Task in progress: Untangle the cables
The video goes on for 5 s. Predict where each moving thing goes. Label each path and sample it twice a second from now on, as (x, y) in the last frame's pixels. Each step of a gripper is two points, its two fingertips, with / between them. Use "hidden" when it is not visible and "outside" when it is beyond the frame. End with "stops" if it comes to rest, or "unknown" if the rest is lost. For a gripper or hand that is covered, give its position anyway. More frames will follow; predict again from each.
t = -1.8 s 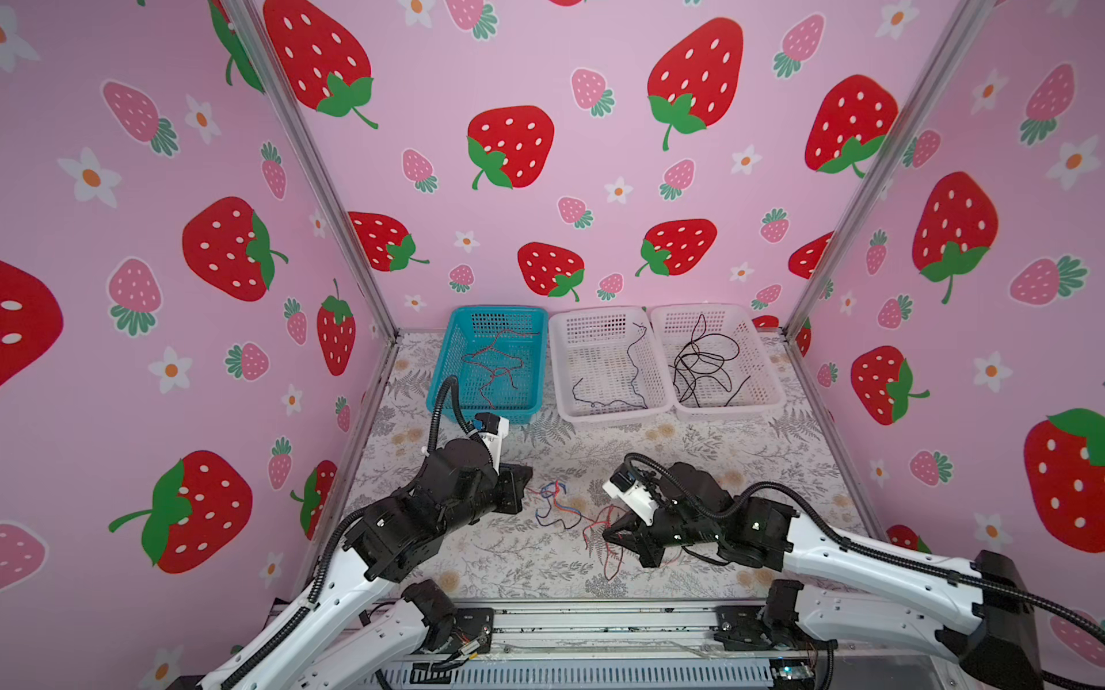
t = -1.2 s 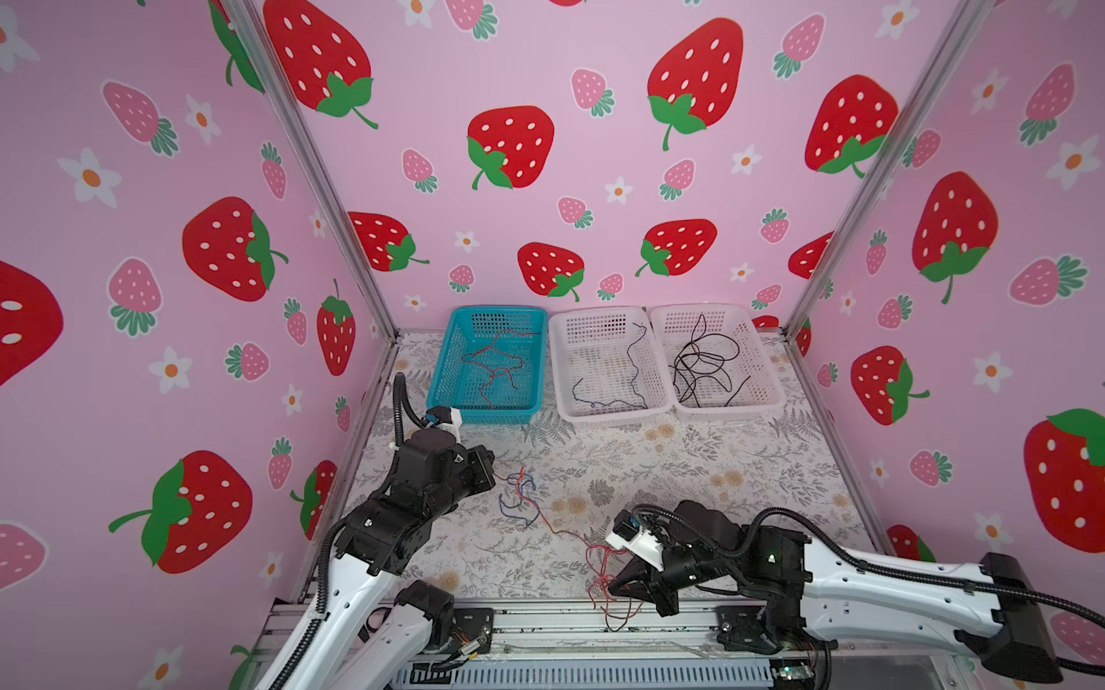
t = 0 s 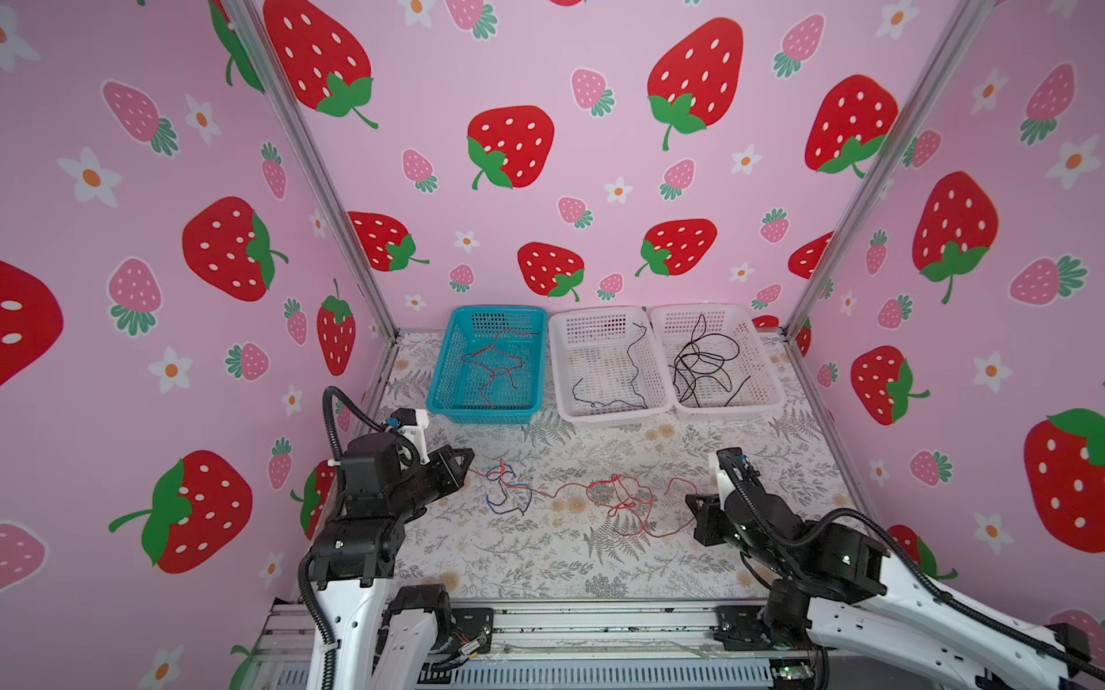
long red cable: (584, 497) (575, 500) (583, 510) (596, 523) (598, 523) (600, 520) (608, 504) (612, 490) (609, 479) stops
short red cable: (632, 507) (619, 513) (619, 523) (622, 535) (625, 535) (624, 532) (622, 527) (620, 516) (617, 504) stops
blue cable: (506, 492) (513, 490) (526, 495) (540, 502) (545, 502) (553, 496) (576, 479) (592, 468) (600, 462) (604, 455) (604, 450)
robot's left gripper: (472, 451)/(472, 451) (489, 452)/(490, 452) (513, 458)/(514, 457) (524, 457)/(524, 457) (527, 457)/(528, 457) (529, 462)/(530, 462) (534, 468)/(534, 468) (540, 474)/(540, 474) (536, 474)/(536, 475) (516, 472)/(535, 492) (539, 482)/(552, 505)
robot's right gripper: (689, 498)/(690, 498) (669, 487)/(686, 486) (599, 492)/(612, 476) (561, 491)/(569, 473) (547, 498)/(554, 482) (548, 480)/(548, 480) (594, 451)/(595, 450) (626, 445)/(627, 445) (608, 447)/(608, 447) (631, 429)/(631, 429) (633, 422)/(634, 421)

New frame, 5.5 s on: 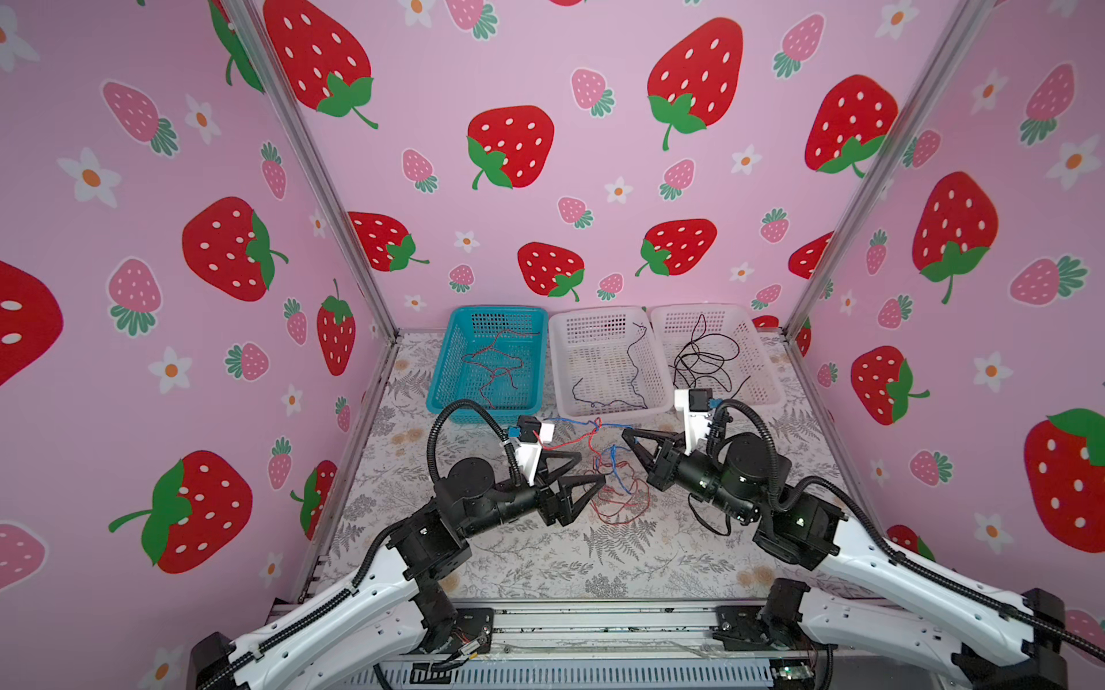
long red cable: (606, 478) (604, 478) (603, 479) (604, 484) (605, 486) (606, 486) (607, 487) (626, 462) (641, 434) (630, 439) (627, 449)
blue cable: (604, 445) (603, 446) (599, 454) (602, 464) (605, 467) (606, 465) (603, 468) (620, 444) (645, 409) stops
robot's left gripper: (582, 456)/(602, 479) (590, 447)/(608, 468) (583, 442)/(598, 456) (593, 459)/(594, 460) (591, 465)/(602, 478) (595, 465)/(596, 467) (592, 479)/(592, 480) (569, 491)/(579, 515) (568, 485)/(585, 512) (602, 438)/(625, 469) (617, 423)/(634, 444)
robot's right gripper: (624, 433)/(624, 433) (620, 439)/(621, 438) (619, 444)/(619, 444) (623, 445)/(624, 445) (623, 440)/(624, 440) (624, 442)/(624, 442) (622, 444)/(623, 444) (658, 415)/(659, 415) (668, 407)/(668, 407) (663, 405)/(663, 406) (657, 412)/(657, 413)

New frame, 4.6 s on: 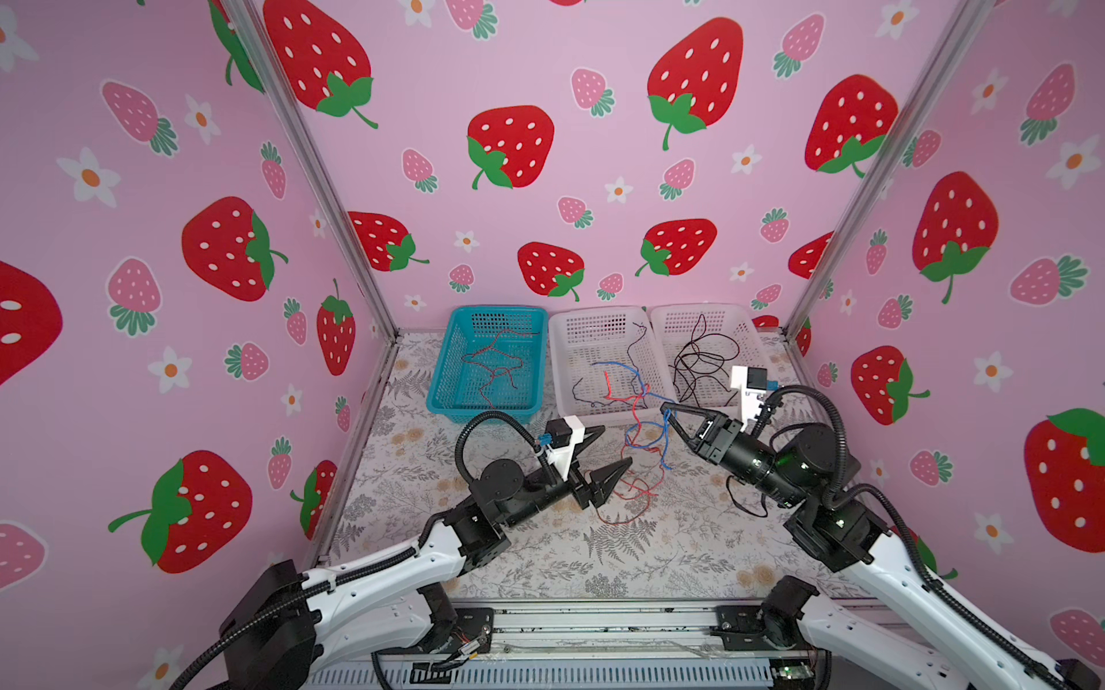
long red cable: (630, 440) (627, 451) (612, 476) (565, 508) (539, 510) (532, 499) (524, 489) (489, 473) (479, 495) (478, 513) (480, 517)
short red cable: (616, 500) (616, 500) (616, 500) (616, 500) (616, 500) (616, 500) (616, 500) (616, 500) (616, 500) (594, 449) (508, 362)
blue cable: (646, 407) (648, 415) (638, 415) (625, 434) (616, 456) (610, 463) (605, 470) (539, 439) (532, 464) (540, 495) (513, 509)
robot's left gripper: (604, 428)/(628, 459) (619, 425)/(632, 440) (612, 460)/(613, 461) (562, 499)/(563, 500) (529, 497)/(530, 498) (521, 464)/(522, 465) (505, 469)/(506, 469) (481, 432)/(482, 432) (481, 456)/(482, 456) (478, 480)/(479, 481) (485, 488)/(486, 488)
robot's right gripper: (662, 407)/(662, 407) (657, 414)/(657, 414) (663, 405)/(663, 405) (661, 422)/(662, 422) (651, 442)/(651, 442) (636, 462)/(636, 462) (648, 475)/(649, 475) (648, 493)/(674, 487) (645, 498)/(656, 495) (635, 448)/(636, 448) (544, 333)/(545, 333)

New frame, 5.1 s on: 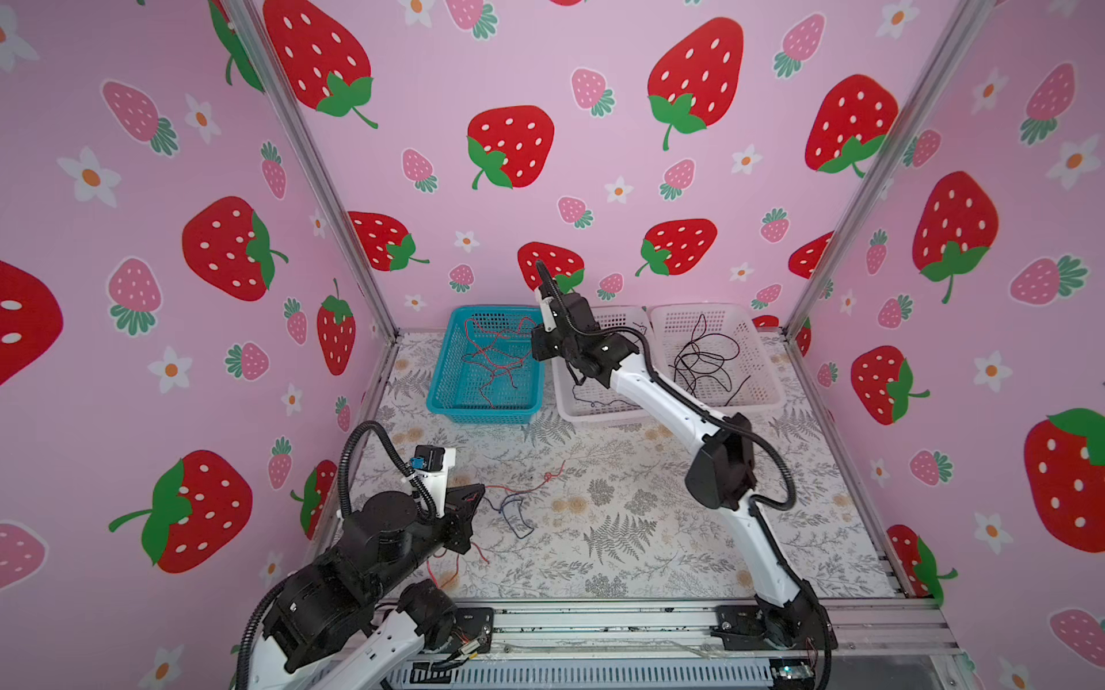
long red cable: (480, 517) (488, 514) (513, 485) (532, 485) (552, 482) (555, 481) (553, 483) (569, 477) (565, 440) (545, 396) (524, 372)
robot's left gripper: (485, 488)/(486, 489) (498, 476)/(499, 476) (533, 445)/(534, 445) (554, 454)/(555, 454) (537, 465)/(545, 469) (543, 461)/(550, 464) (551, 458)/(551, 458) (534, 471)/(534, 471) (513, 445)/(514, 445) (481, 363)/(481, 363) (465, 348)/(489, 340)
robot's right gripper: (532, 331)/(533, 331) (535, 377)/(556, 369) (562, 448)/(575, 421) (558, 473)/(558, 472) (575, 455)/(575, 454) (575, 458)/(575, 457) (574, 463)/(574, 462) (636, 430)/(636, 430) (639, 429)/(639, 429) (599, 403)/(599, 403) (557, 364)/(557, 364)

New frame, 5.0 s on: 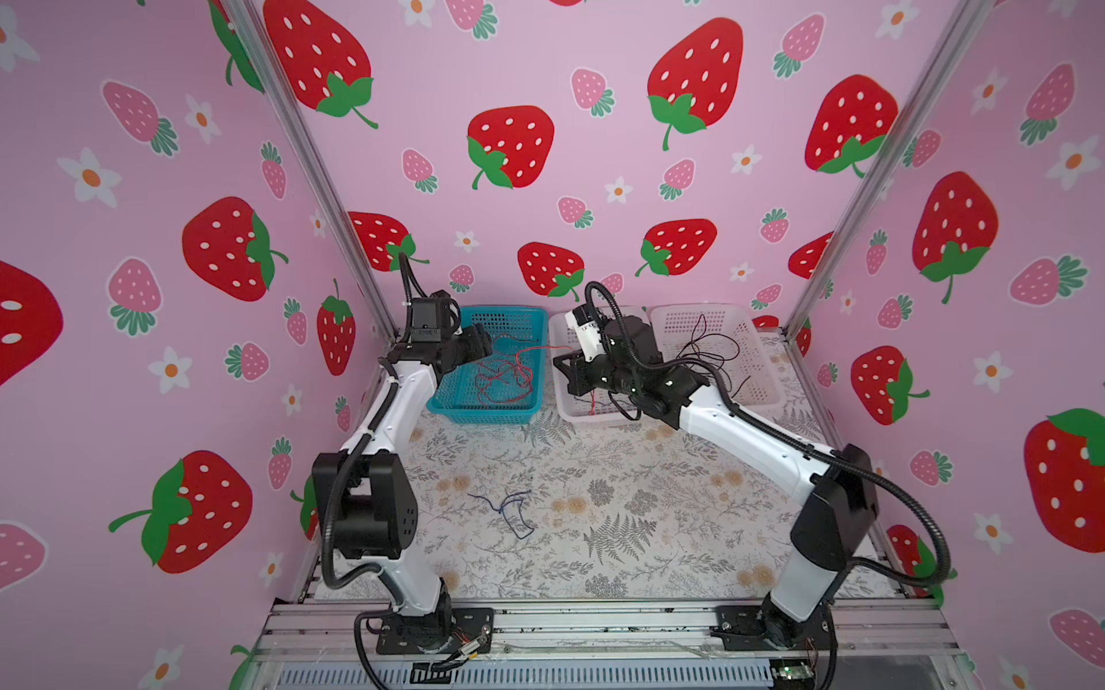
long red cable: (523, 371) (499, 370) stops
blue cable: (508, 512) (508, 512) (508, 512) (508, 512) (517, 490) (542, 435) (567, 380) (584, 371) (599, 374) stops
robot's left gripper: (462, 345)/(488, 337) (396, 383)/(442, 364) (387, 425)/(433, 405) (397, 441)/(442, 422) (402, 446)/(447, 428) (407, 446)/(451, 428) (420, 441)/(461, 426) (430, 438)/(469, 430) (441, 432)/(480, 428) stops
robot's right gripper: (553, 361)/(553, 361) (492, 350)/(493, 350) (486, 363)/(503, 355) (494, 346)/(524, 328) (517, 492)/(541, 467) (519, 517)/(527, 509) (558, 412)/(559, 412) (590, 359)/(609, 354) (674, 377)/(722, 374) (742, 424)/(788, 432) (736, 420)/(781, 425)

